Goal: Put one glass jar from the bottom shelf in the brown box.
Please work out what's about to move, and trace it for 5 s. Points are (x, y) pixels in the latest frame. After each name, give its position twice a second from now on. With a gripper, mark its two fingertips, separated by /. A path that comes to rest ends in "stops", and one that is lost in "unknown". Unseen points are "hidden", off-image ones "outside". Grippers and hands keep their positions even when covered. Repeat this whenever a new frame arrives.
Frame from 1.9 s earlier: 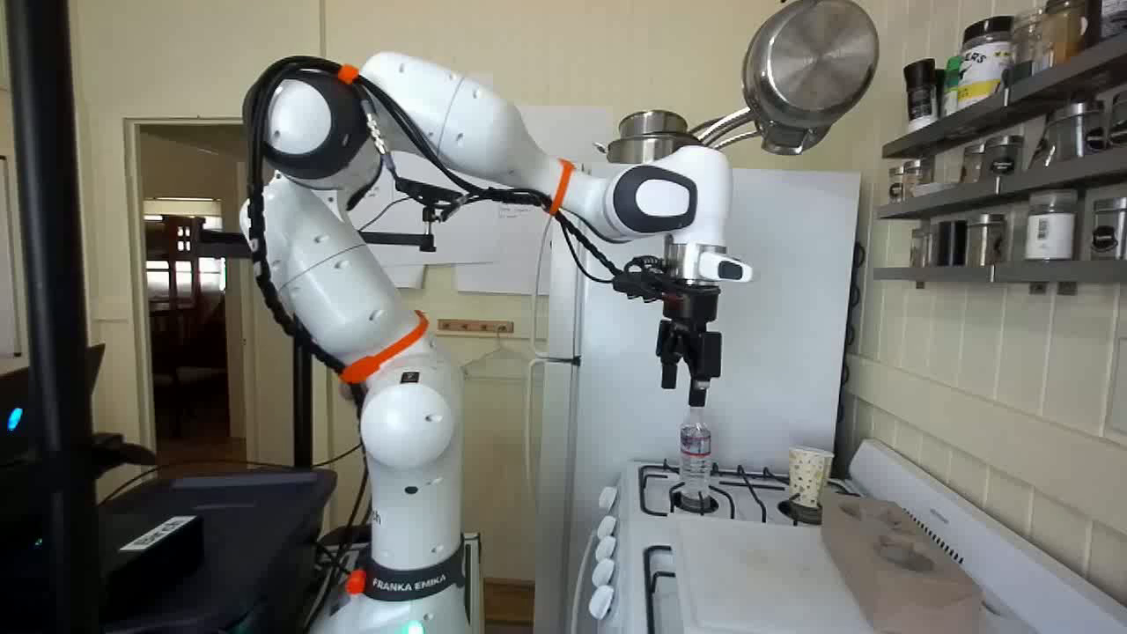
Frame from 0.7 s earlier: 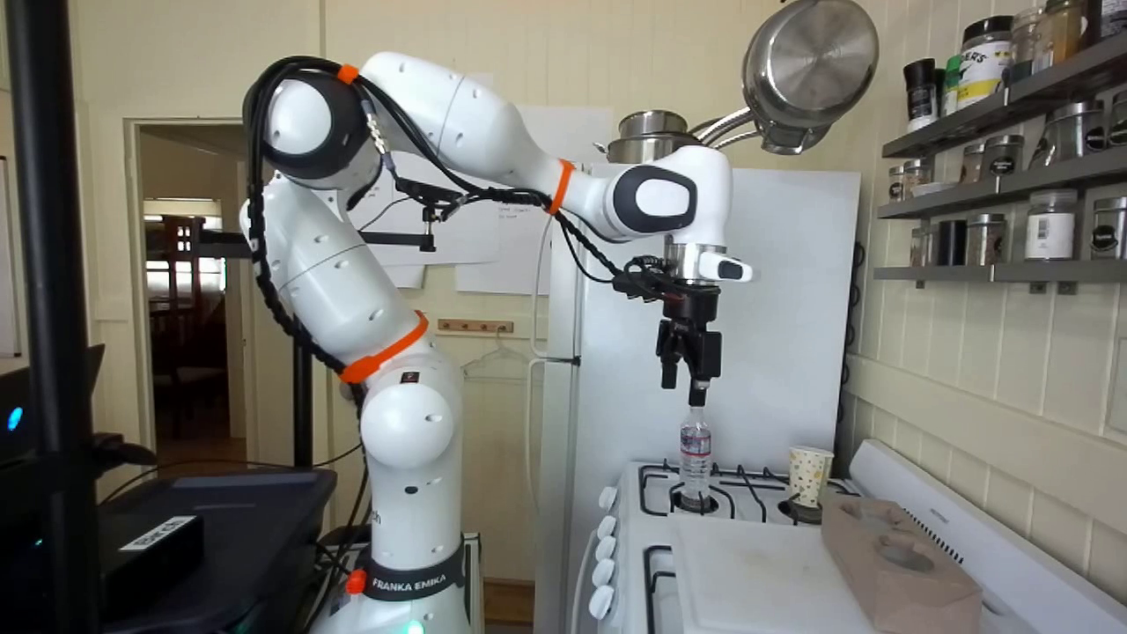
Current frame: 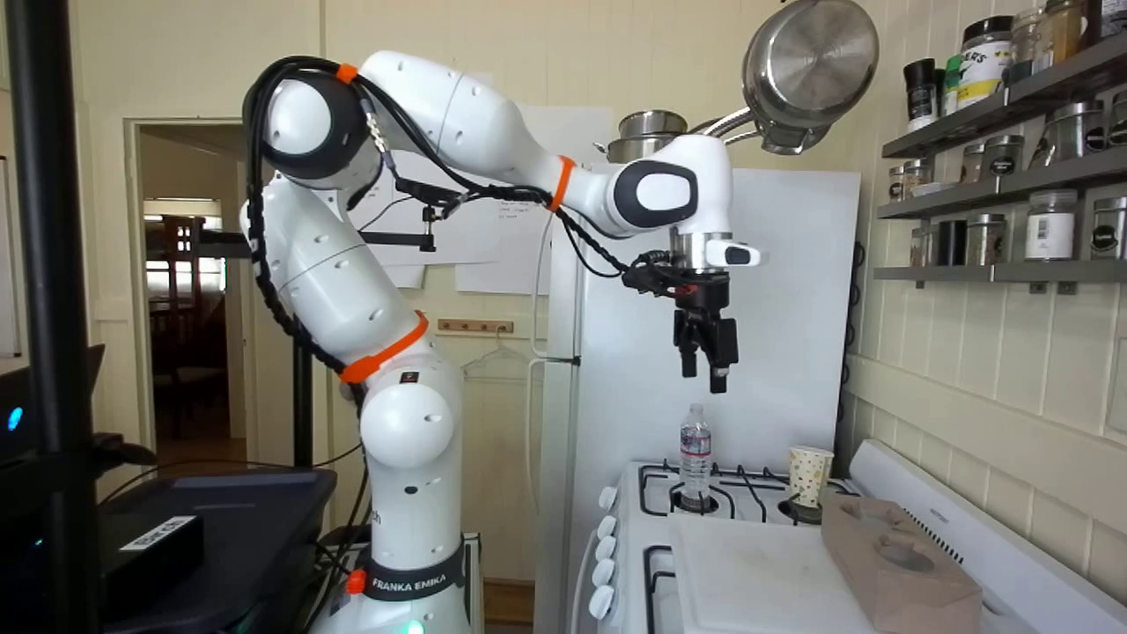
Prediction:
gripper: (718, 393)/(691, 379) (821, 282)/(785, 283) (891, 223)/(850, 235) (900, 211)/(861, 216) (981, 191)/(935, 189) (1029, 179)/(973, 186) (1043, 163)/(986, 175) (1017, 155)/(968, 171) (1000, 205)/(962, 215) (1015, 232)/(979, 239) (1038, 223)/(1000, 232)

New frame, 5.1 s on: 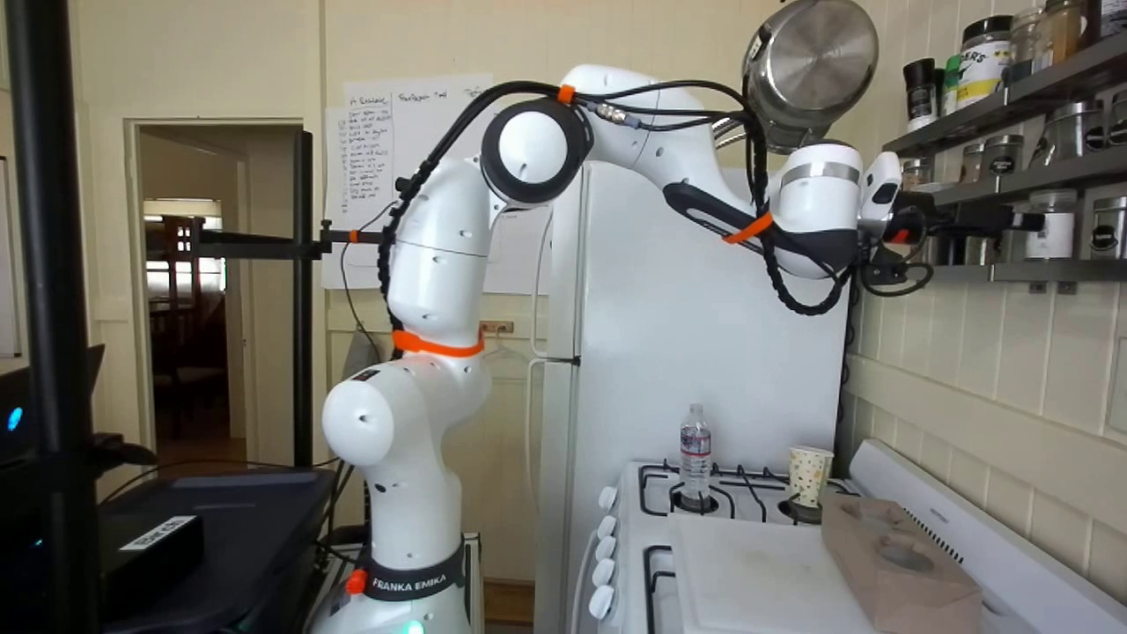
gripper: (1041, 223)/(1002, 232) (1057, 225)/(1015, 234) (1077, 232)/(1037, 240) (1071, 242)/(1050, 246) (1071, 241)/(1052, 245) (1096, 233)/(1078, 240) (1089, 234)/(1071, 243) (1077, 233)/(1060, 244) (1075, 229)/(1060, 242) (1069, 224)/(1055, 240) (1063, 221)/(1051, 239)

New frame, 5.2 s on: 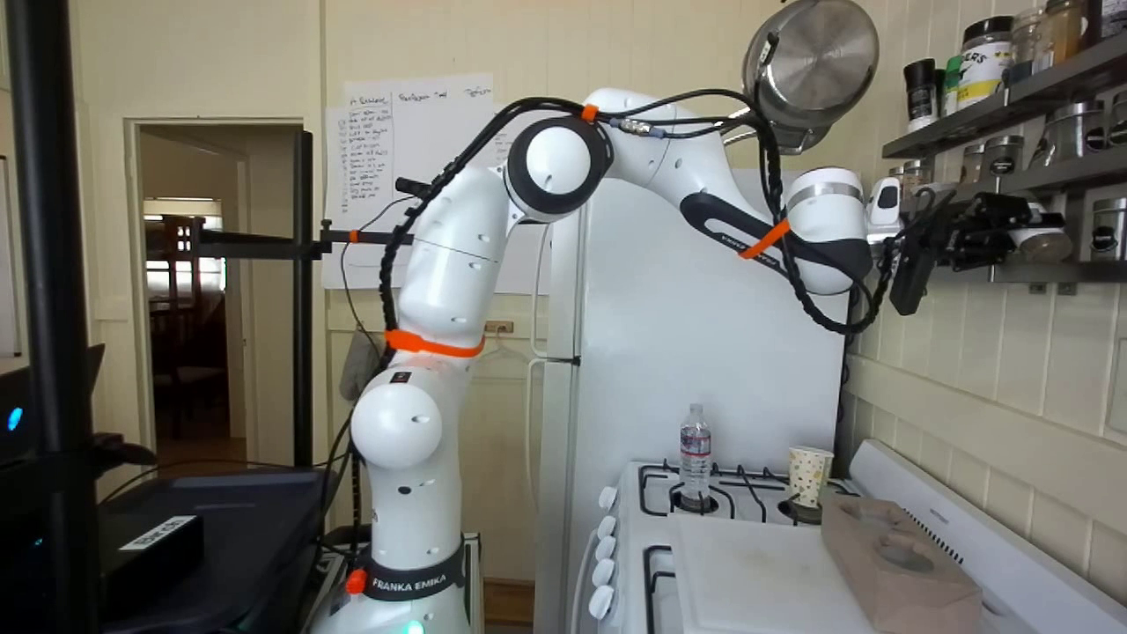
glass spice jar with white label: (1037, 231) (1044, 231) (1040, 233) (1011, 245) (973, 260) (933, 284) (892, 328) (851, 372) (845, 412) (870, 448) (886, 476)
gripper: (1061, 218)/(1050, 237) (1069, 215)/(1059, 237) (1068, 215)/(1060, 238) (1047, 229)/(1041, 252) (1015, 237)/(1013, 259) (944, 287)/(940, 301) (883, 363)/(875, 366) (845, 406)/(835, 402) (849, 438)/(841, 433) (893, 468)/(887, 461) (899, 497)/(895, 492)

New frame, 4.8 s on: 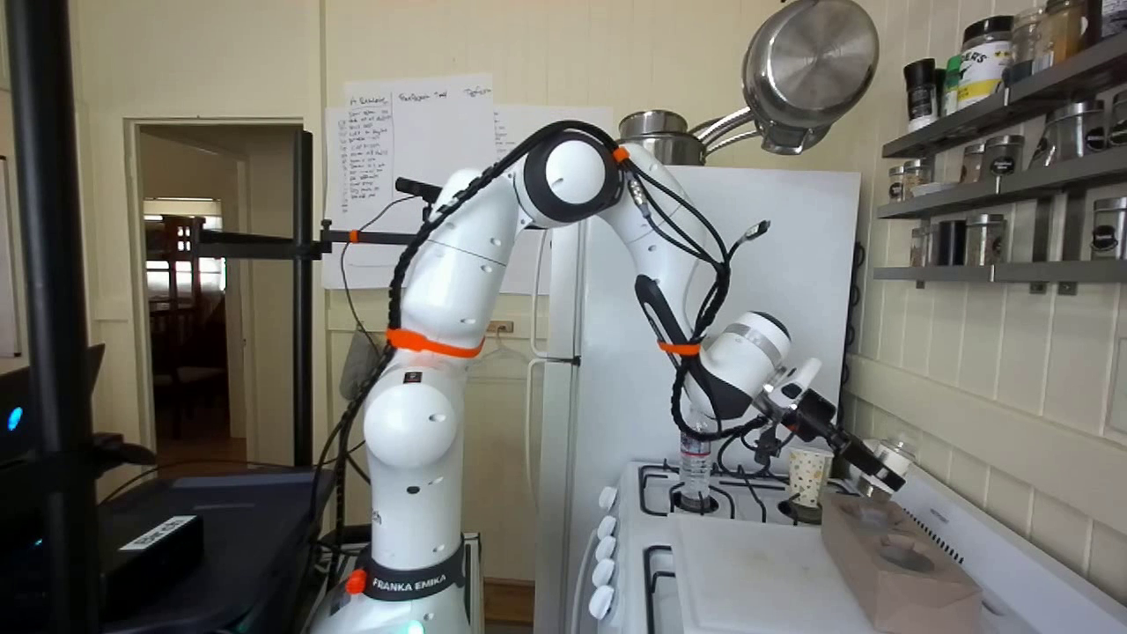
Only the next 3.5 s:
glass spice jar with white label: (886, 470) (887, 483) (888, 497) (886, 507) (877, 513) (868, 518) stops
gripper: (901, 484)/(895, 478) (898, 507)/(895, 503) (899, 510)/(897, 507) (898, 512)/(897, 509) (889, 506)/(888, 502) (862, 487)/(868, 483) (851, 447)/(840, 442) (840, 431)/(813, 429)

